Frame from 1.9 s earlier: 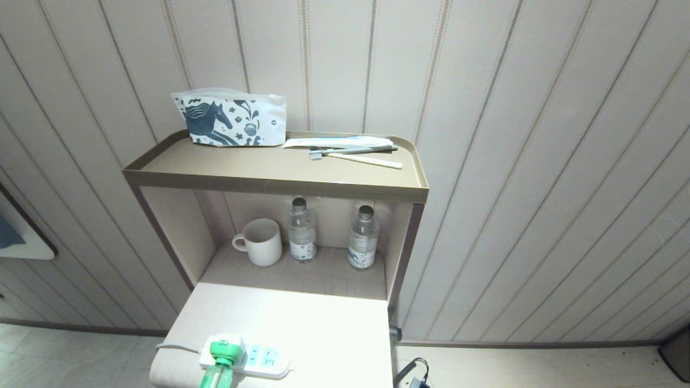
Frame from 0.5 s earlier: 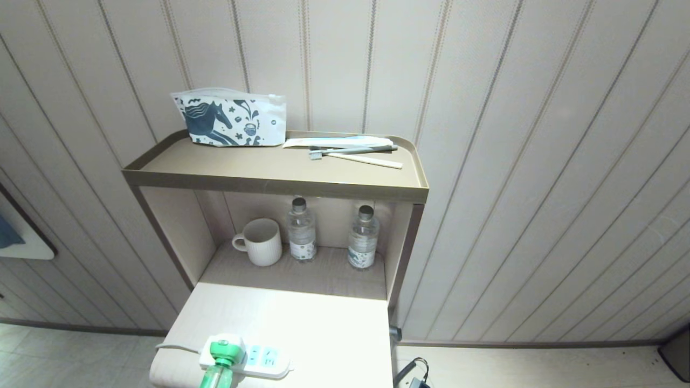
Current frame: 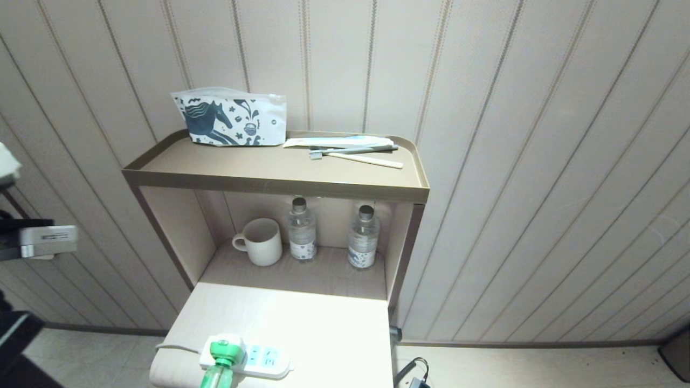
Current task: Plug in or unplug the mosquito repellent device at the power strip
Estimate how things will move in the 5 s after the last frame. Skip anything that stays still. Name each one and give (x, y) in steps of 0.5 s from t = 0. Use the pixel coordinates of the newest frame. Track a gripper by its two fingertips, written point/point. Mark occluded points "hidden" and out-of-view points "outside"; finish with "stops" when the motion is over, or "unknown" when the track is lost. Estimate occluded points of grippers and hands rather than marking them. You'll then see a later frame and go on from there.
left gripper: outside (151, 314)/(202, 314) (166, 323)/(217, 324) (182, 333)/(234, 334) (198, 343)/(250, 345) (202, 344)/(249, 346) (205, 345)/(247, 348) (208, 345)/(247, 347) (212, 343)/(247, 346) (216, 341)/(247, 344) (219, 341)/(249, 345)

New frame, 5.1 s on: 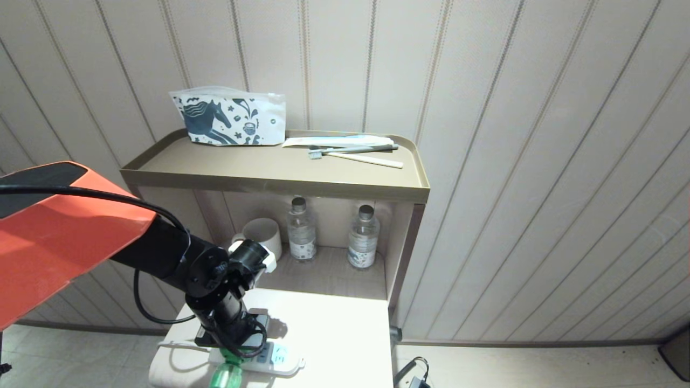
green and white mosquito repellent device: (231, 362) (232, 362) (235, 362) (238, 361) (241, 363) (245, 365) (247, 359) (248, 358) (249, 358) stops
white power strip with blue sockets: (256, 356) (257, 356) (260, 355) (264, 355) (267, 357) (270, 360) (270, 352) (270, 352) (270, 352) (268, 347) (267, 346)
left gripper: (220, 342)/(250, 345) (221, 342)/(251, 345) (224, 341)/(254, 344) (227, 341)/(257, 344) (231, 343)/(261, 346) (234, 345)/(264, 349) (236, 339)/(266, 343) (237, 338)/(267, 342) stops
right gripper: outside outside outside (451, 334)/(451, 328) (409, 339)/(409, 333) (364, 343)/(364, 338) (332, 346)/(332, 341) (317, 342)/(317, 337) (290, 345)/(290, 339) (282, 349)/(282, 344) (281, 348)/(281, 343)

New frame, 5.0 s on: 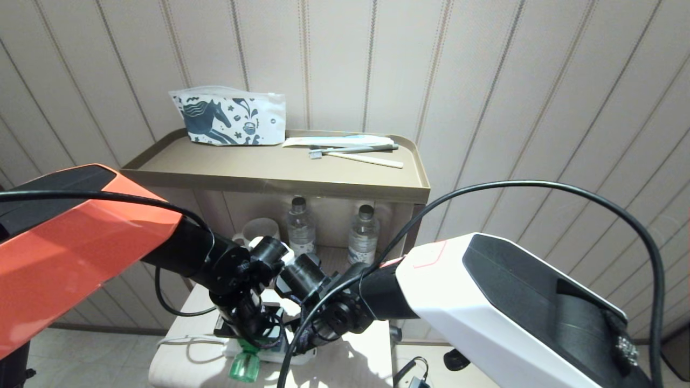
green and white mosquito repellent device: (249, 352) (245, 346) (242, 340) (240, 349) (247, 340) (248, 334) (249, 329) (242, 328) (228, 331) (197, 341) (139, 363)
white power strip with blue sockets: (267, 346) (264, 343) (260, 341) (259, 346) (263, 337) (263, 334) (262, 332) stops
left gripper: (237, 333)/(267, 336) (234, 327)/(264, 331) (231, 321)/(261, 325) (228, 330)/(258, 332) (237, 321)/(266, 327) (238, 316)/(267, 322) (238, 311)/(267, 317) (232, 309)/(262, 315) (220, 310)/(250, 316) (193, 316)/(226, 321) (137, 329)/(177, 332)
right gripper: (281, 348)/(281, 343) (279, 347)/(279, 341) (277, 345)/(277, 340) (276, 346)/(276, 341) (281, 345)/(281, 340) (280, 345)/(280, 339) (278, 344)/(278, 339) (279, 341)/(279, 336) (284, 336)/(284, 331) (299, 322)/(299, 317) (365, 297)/(365, 292)

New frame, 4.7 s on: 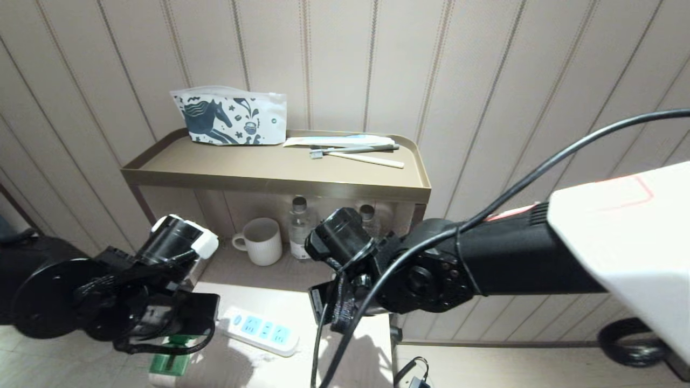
green and white mosquito repellent device: (175, 350) (107, 374) (95, 370) (89, 364) (92, 362) (98, 360) (103, 357) (103, 346) (91, 331) (81, 326) (72, 326)
left gripper: (172, 321)/(208, 324) (107, 336)/(151, 339) (91, 338)/(132, 340) (79, 339)/(117, 340) (83, 337)/(120, 338) (91, 334)/(128, 334) (98, 331)/(137, 330) (106, 313)/(146, 315) (94, 292)/(136, 297) (83, 287)/(126, 292) (75, 287)/(118, 291)
right gripper: (312, 311)/(312, 306) (413, 285)/(413, 279) outside outside outside outside outside outside outside outside outside

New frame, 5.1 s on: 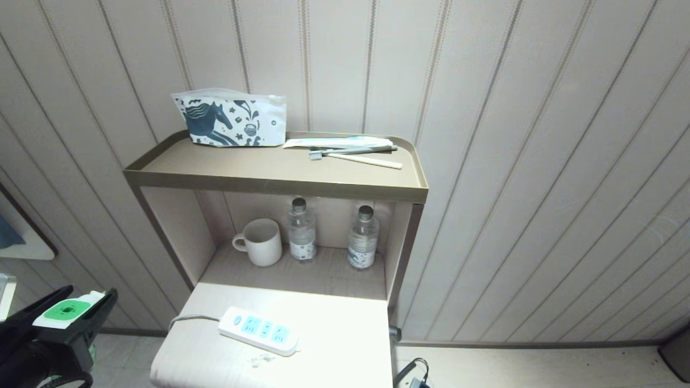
green and white mosquito repellent device: (70, 325) (60, 326) (42, 332) (18, 356) hidden hidden hidden hidden hidden hidden hidden
white power strip with blue sockets: (259, 331) (259, 331) (259, 331) (259, 331) (259, 331) (259, 331) (259, 331) (259, 331) (263, 312) (268, 291) (267, 297)
left gripper: (72, 287)/(115, 291) (61, 286)/(106, 291) (43, 287)/(90, 293) (14, 322)/(61, 325) outside outside outside outside outside outside outside

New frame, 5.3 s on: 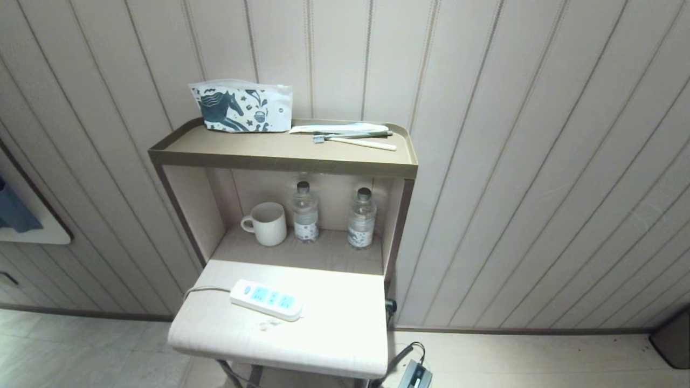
white power strip with blue sockets: (266, 300) (261, 320) (259, 318) (254, 303) (247, 285) (237, 258) (232, 244) stops

